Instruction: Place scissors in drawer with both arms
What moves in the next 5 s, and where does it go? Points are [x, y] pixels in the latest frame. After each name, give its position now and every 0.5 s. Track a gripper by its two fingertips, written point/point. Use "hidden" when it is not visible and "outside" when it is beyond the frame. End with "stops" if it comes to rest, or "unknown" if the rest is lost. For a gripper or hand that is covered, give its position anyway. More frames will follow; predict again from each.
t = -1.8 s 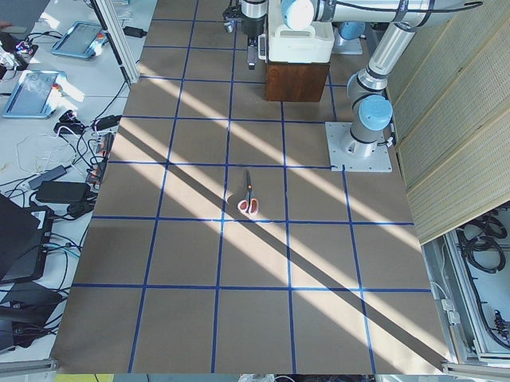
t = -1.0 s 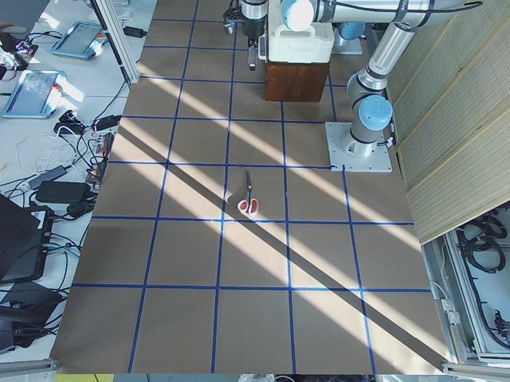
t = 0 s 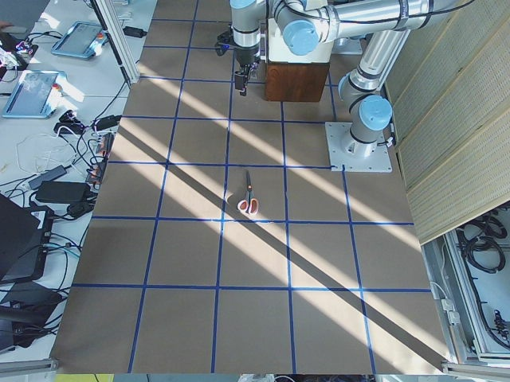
wooden drawer with white handle: [288, 54] [288, 54] [288, 54] [288, 54] [288, 54] [288, 54] [288, 54] [286, 54] [282, 53] [277, 53] [266, 53]
robot's left gripper: [244, 96]/[254, 80] [243, 120]/[261, 106] [242, 144]/[264, 132] [244, 159]/[267, 151] [238, 170]/[262, 166] [237, 182]/[260, 179] [238, 187]/[260, 185] [241, 190]/[262, 189] [244, 194]/[265, 192] [246, 195]/[266, 193] [249, 195]/[260, 195]
robot's right gripper: [249, 30]/[239, 23] [253, 33]/[236, 31] [256, 37]/[238, 41] [254, 39]/[237, 46] [259, 43]/[242, 51] [261, 45]/[245, 53] [263, 46]/[247, 55] [263, 47]/[248, 55] [259, 49]/[249, 54] [250, 52]/[242, 55] [240, 53]/[232, 56]

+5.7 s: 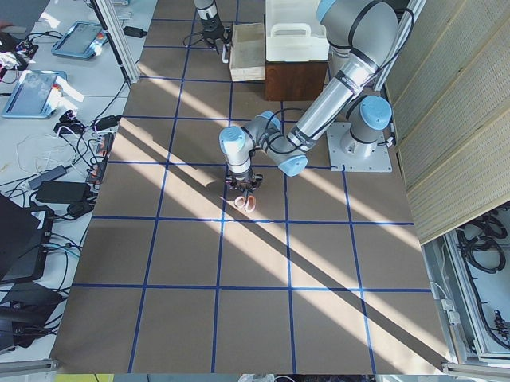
orange-handled scissors: [245, 194] [236, 178] [226, 162] [221, 137] [224, 103] [233, 73] [239, 58] [243, 54] [246, 52] [246, 56] [246, 60]
robot's left gripper: [245, 191]/[253, 191] [234, 185]/[243, 185] [222, 166]/[231, 166] [220, 137]/[228, 137] [220, 105]/[229, 104] [228, 74]/[236, 73] [241, 54]/[249, 53] [246, 51]/[253, 50] [243, 53]/[250, 52] [243, 54]/[251, 52] [233, 42]/[251, 38]
robot's right gripper: [228, 53]/[220, 55] [224, 53]/[216, 56] [222, 53]/[214, 55] [220, 36]/[202, 38] [231, 10]/[214, 5] outside outside outside stops

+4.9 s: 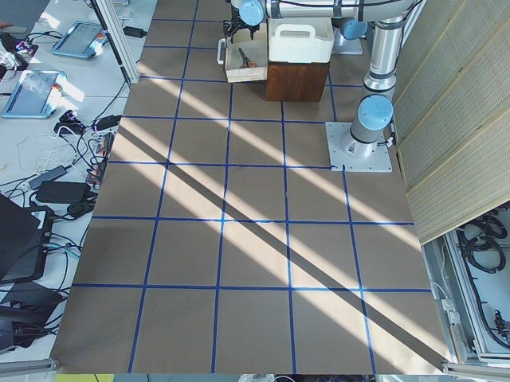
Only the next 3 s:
robot's left gripper: [233, 43]/[251, 39] [230, 41]/[245, 30] [231, 55]/[238, 38] [234, 59]/[237, 42] [236, 64]/[239, 48] stops

